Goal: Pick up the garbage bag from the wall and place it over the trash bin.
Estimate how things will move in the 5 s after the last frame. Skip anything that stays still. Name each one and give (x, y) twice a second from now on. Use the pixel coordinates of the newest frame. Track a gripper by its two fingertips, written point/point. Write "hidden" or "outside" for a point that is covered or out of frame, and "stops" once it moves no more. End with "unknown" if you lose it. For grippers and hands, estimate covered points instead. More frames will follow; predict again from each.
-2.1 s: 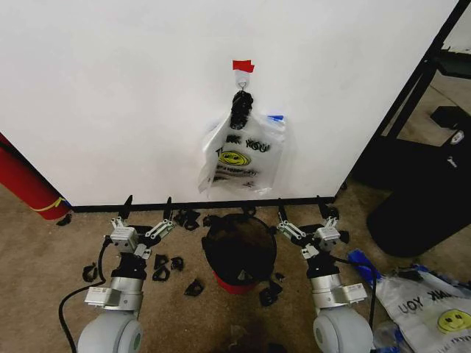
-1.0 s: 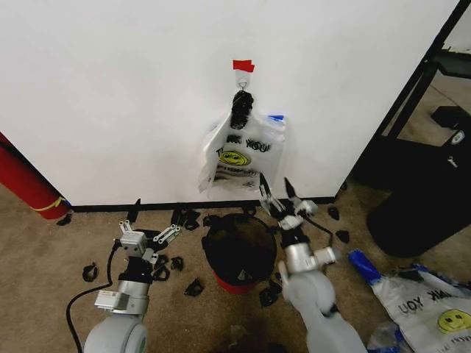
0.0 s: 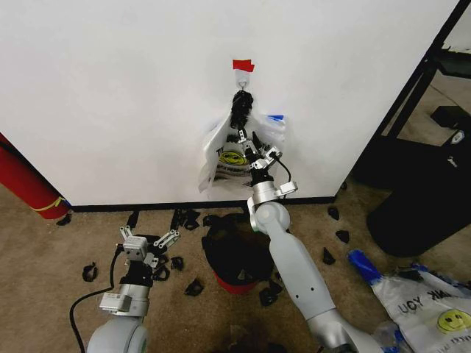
translucent smiley garbage bag with blue handles: (241, 153) (243, 152) (243, 152) (243, 152) (243, 152) (242, 153) (241, 155) (243, 161) (244, 164) (248, 166) (266, 177)
red trash bin with black rim: (239, 253) (239, 253) (239, 253) (239, 253) (239, 253) (239, 253) (242, 255) (247, 260) (249, 260) (243, 255) (239, 253)
robot's right gripper: (252, 131)/(240, 123) (249, 130)/(238, 125) (245, 127)/(234, 125) (243, 125)/(240, 124) (242, 124)/(242, 124) (237, 127)/(237, 127) (230, 156)/(230, 156) (242, 194)/(242, 194) (247, 189)/(247, 189) (260, 215)/(260, 215) (276, 245)/(276, 245)

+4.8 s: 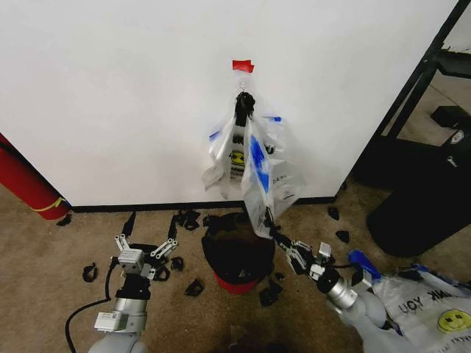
translucent smiley garbage bag with blue handles: (266, 175) (265, 179) (261, 172) (256, 169) (254, 169) (254, 169) (252, 169) (250, 168) (248, 167) (246, 166) (245, 165)
robot's left gripper: (136, 213)/(173, 216) (133, 213)/(171, 217) (153, 191)/(187, 200) (202, 164)/(230, 182) (224, 169)/(249, 186) (233, 162)/(252, 180) (243, 168)/(248, 176) (228, 160)/(228, 160) (231, 163)/(232, 163) (235, 163)/(235, 163) (237, 166)/(237, 166)
robot's right gripper: (273, 234)/(273, 235) (277, 257)/(277, 257) (281, 204)/(281, 204) (269, 201)/(269, 201) (271, 210)/(270, 210) (266, 213)/(266, 213) (267, 214)/(267, 214) (273, 214)/(273, 214) (274, 225)/(272, 226) (302, 196)/(289, 204) (283, 179)/(260, 192)

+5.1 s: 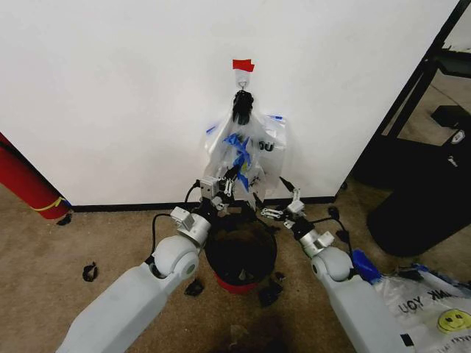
translucent smiley garbage bag with blue handles: (244, 165) (243, 165) (240, 165) (240, 164) (243, 164) (249, 173) (249, 192) (241, 213) (235, 231) (234, 240) (232, 248)
robot's left gripper: (237, 166)/(237, 166) (237, 167)/(237, 167) (233, 166)/(233, 166) (232, 167)/(232, 167) (230, 167)/(230, 167) (212, 177)/(213, 177) (188, 200)/(188, 200) (179, 209)/(180, 209) (187, 220)/(187, 220) (194, 241)/(194, 241) (183, 258)/(184, 258)
robot's right gripper: (277, 179)/(255, 195) (261, 163)/(242, 184) (246, 171)/(238, 192) (244, 172)/(238, 182) (256, 171)/(255, 171) (283, 197)/(283, 197) (293, 233)/(293, 233) (285, 257)/(285, 257) (276, 261)/(276, 261) (278, 283)/(278, 284) (280, 297)/(280, 297)

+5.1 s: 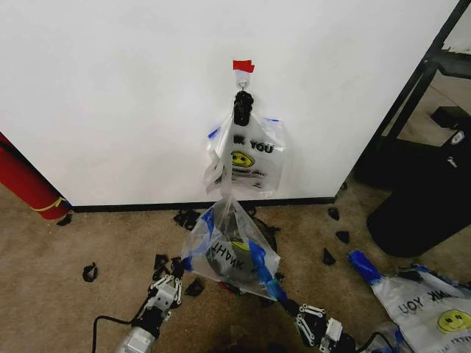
translucent smiley garbage bag with blue handles: (232, 250) (236, 256) (237, 257) (240, 257) (237, 257) (238, 258) (239, 260) (239, 260) (239, 260) (238, 257) (239, 255)
robot's left gripper: (183, 261)/(183, 261) (183, 265)/(184, 265) (186, 263)/(186, 263) (198, 254)/(208, 265) (193, 244)/(206, 274) (206, 210)/(216, 250) (231, 194)/(247, 219) (252, 193)/(264, 217) (242, 198)/(248, 221) (243, 207)/(246, 220) (238, 217)/(238, 219)
robot's right gripper: (279, 300)/(279, 300) (290, 287)/(290, 287) (289, 278)/(289, 278) (297, 283)/(290, 294) (313, 266)/(303, 300) (354, 203)/(327, 215) (360, 190)/(321, 209) (424, 195)/(372, 203) (462, 199)/(402, 200) (448, 202)/(392, 204) (438, 202)/(384, 205)

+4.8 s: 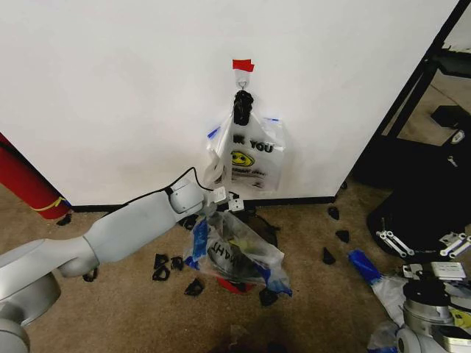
translucent smiley garbage bag with blue handles: (235, 254) (244, 256) (241, 238) (241, 246) (242, 252) stops
red trash bin with black rim: (239, 252) (238, 243) (227, 234) (223, 248) (224, 252) stops
robot's left gripper: (243, 214)/(244, 220) (227, 213)/(227, 213) (200, 219)/(200, 219) (193, 238)/(193, 238) (195, 244)/(196, 244) (179, 226)/(196, 225) (223, 200)/(243, 233) (241, 222)/(250, 255) (245, 226)/(248, 244) (241, 236)/(242, 236) (244, 224)/(244, 224)
robot's right gripper: (445, 203)/(389, 205) (425, 200)/(373, 204) (407, 198)/(358, 205) (398, 198)/(350, 206) (394, 199)/(347, 207) (393, 200)/(346, 208) (391, 206)/(346, 212) (387, 207)/(343, 212) (390, 211)/(345, 217) (388, 210)/(343, 215) (385, 211)/(342, 216)

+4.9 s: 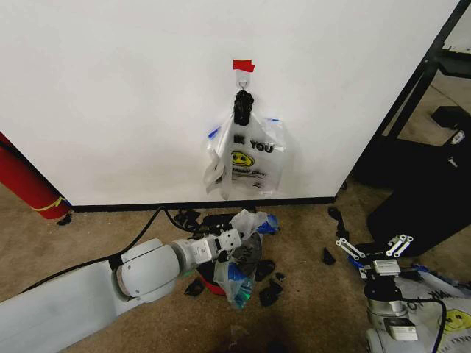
translucent smiley garbage bag with blue handles: (243, 254) (238, 251) (235, 248) (234, 247) (235, 248) (240, 247) (249, 244) (253, 241) (254, 237) (260, 238) (261, 246)
red trash bin with black rim: (225, 254) (225, 254) (225, 254) (225, 254) (225, 254) (232, 252) (243, 249) (253, 245) (261, 241) (265, 241) (265, 244)
robot's left gripper: (244, 232)/(244, 232) (220, 210)/(220, 210) (205, 219)/(205, 219) (216, 218)/(216, 218) (214, 217)/(214, 217) (217, 218)/(218, 218) (218, 219)/(218, 219) (208, 214)/(208, 214) (206, 227)/(207, 227) (204, 204)/(215, 214) (221, 209)/(238, 234)
robot's right gripper: (386, 210)/(342, 216) (364, 218)/(327, 226) (311, 227)/(287, 232) (274, 239)/(253, 236) (263, 243)/(248, 239) (255, 250)/(252, 249) (268, 240)/(268, 240) (293, 238)/(293, 238) (288, 230)/(288, 230) (297, 223)/(297, 223) (289, 225)/(289, 225)

